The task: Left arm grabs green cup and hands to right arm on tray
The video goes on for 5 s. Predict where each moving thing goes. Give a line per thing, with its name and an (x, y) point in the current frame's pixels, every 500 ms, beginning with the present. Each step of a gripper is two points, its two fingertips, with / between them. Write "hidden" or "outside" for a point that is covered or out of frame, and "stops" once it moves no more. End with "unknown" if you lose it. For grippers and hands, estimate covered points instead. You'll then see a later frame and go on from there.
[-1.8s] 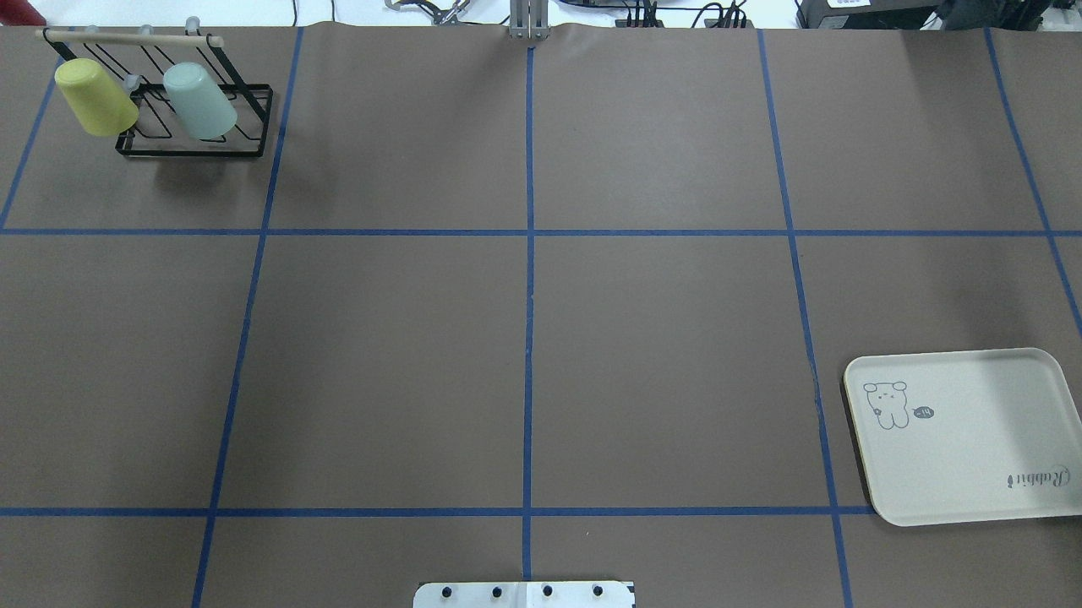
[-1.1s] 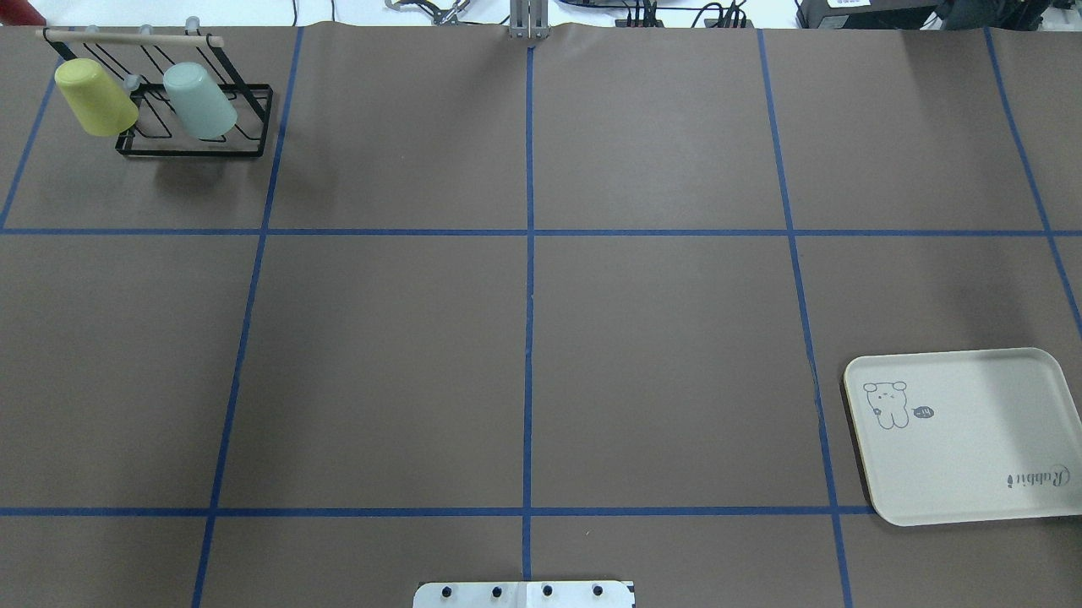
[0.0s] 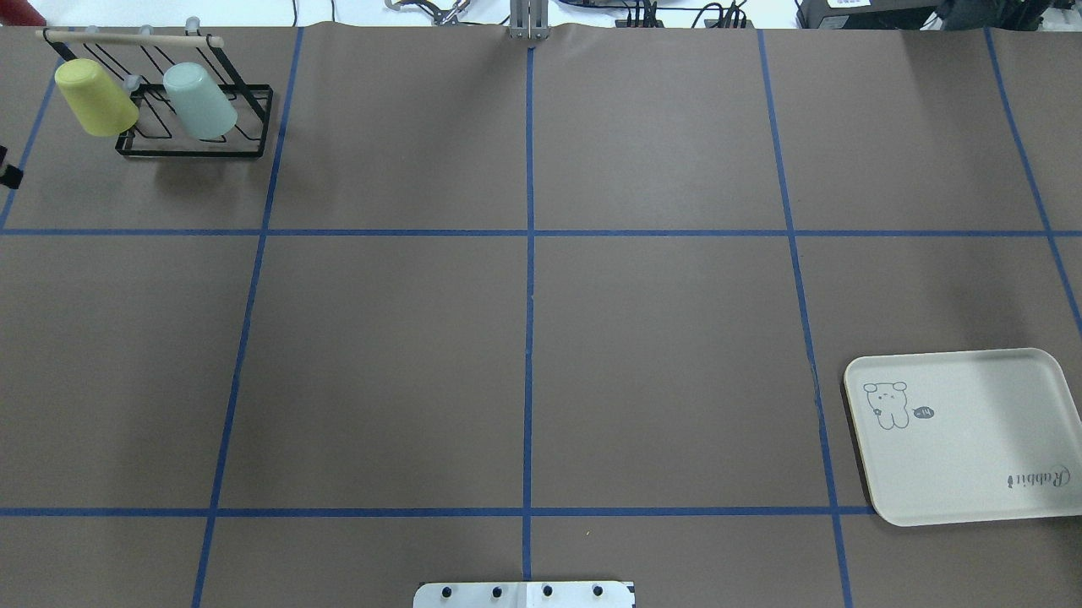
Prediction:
pale green cup: (200, 101) (200, 101) (200, 101) (200, 101) (200, 101) (200, 101) (188, 84) (163, 57) (179, 56) (332, 117) (466, 153)
robot's left gripper: outside/(17, 182) (72, 102)/(143, 113) (135, 78)/(199, 89) (157, 91)/(218, 101) (167, 86)/(228, 97) (170, 83)/(225, 93) (161, 64)/(206, 71) (128, 30)/(180, 38) (141, 37)/(197, 36) (302, 127)/(355, 106) (438, 164)/(483, 123)
robot's right gripper: outside outside outside outside outside outside outside outside outside (1053, 238)/outside (935, 195)/(983, 204)

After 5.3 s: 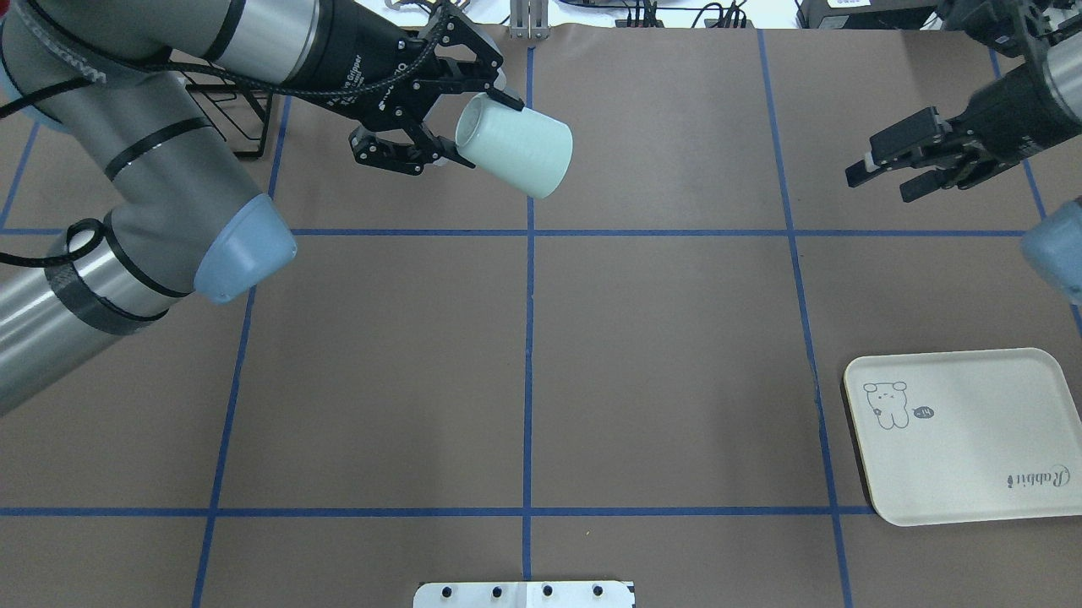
pale green cup: (514, 145) (521, 142) (528, 139) (537, 141) (553, 154) (561, 160) (584, 177) (607, 195) (625, 206) (638, 207) (665, 223)
robot's left gripper: (480, 156)/(520, 106) (490, 158)/(517, 101) (495, 156)/(504, 89) (519, 179)/(523, 105) (537, 196)/(539, 117) (545, 197)/(547, 118) (574, 205)/(575, 126) (590, 234)/(593, 158) (604, 245)/(606, 170) (572, 250)/(572, 142) (465, 202)/(466, 96)
robot's right gripper: (843, 183)/(893, 196) (718, 192)/(761, 220) (685, 169)/(711, 221) (644, 147)/(658, 215) (630, 154)/(634, 226) (632, 164)/(631, 237) (628, 187)/(627, 254) (622, 207)/(621, 249) (626, 226)/(625, 239) (639, 235)/(638, 239) (664, 244)/(664, 247)

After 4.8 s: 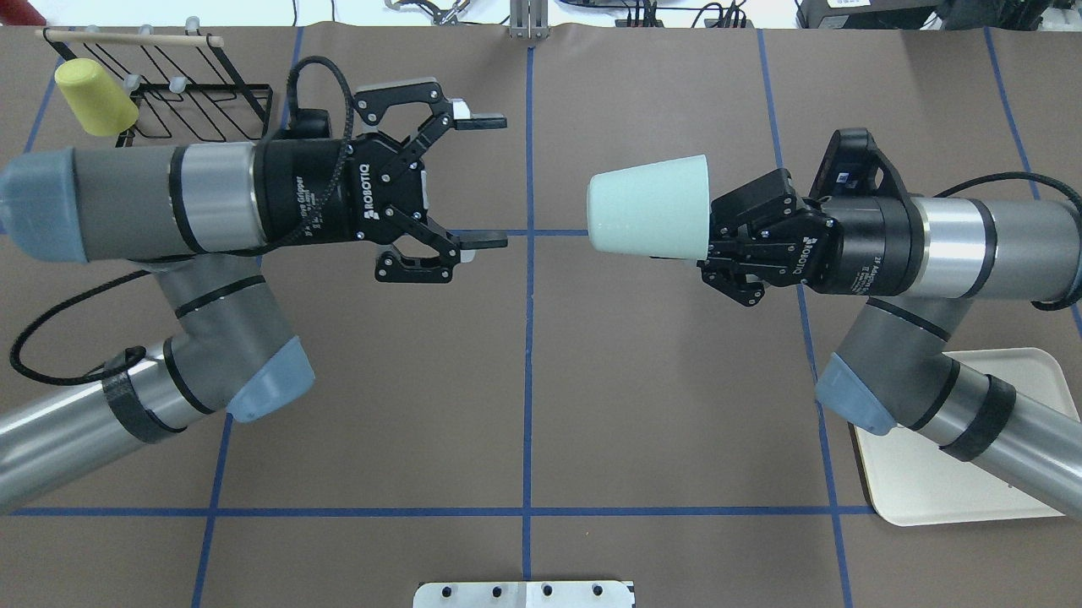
pale green cup: (649, 208) (685, 243) (759, 280) (871, 319) (970, 383) (991, 405) (979, 405) stops
robot's left gripper: (512, 232)/(510, 125) (401, 157)/(414, 57) (259, 106)/(278, 17) (166, 112)/(189, 41) (149, 111)/(180, 49) (148, 110)/(179, 49) (149, 112)/(181, 51) (145, 114)/(181, 56) (69, 111)/(117, 74) outside outside
robot's right gripper: (650, 238)/(649, 242) (692, 263)/(692, 266) (768, 297)/(769, 298) (882, 316)/(884, 316) (988, 386)/(991, 386) (1007, 409)/(1010, 410) (998, 407)/(1008, 407) (1011, 375)/(1066, 383) (1058, 327)/outside outside outside

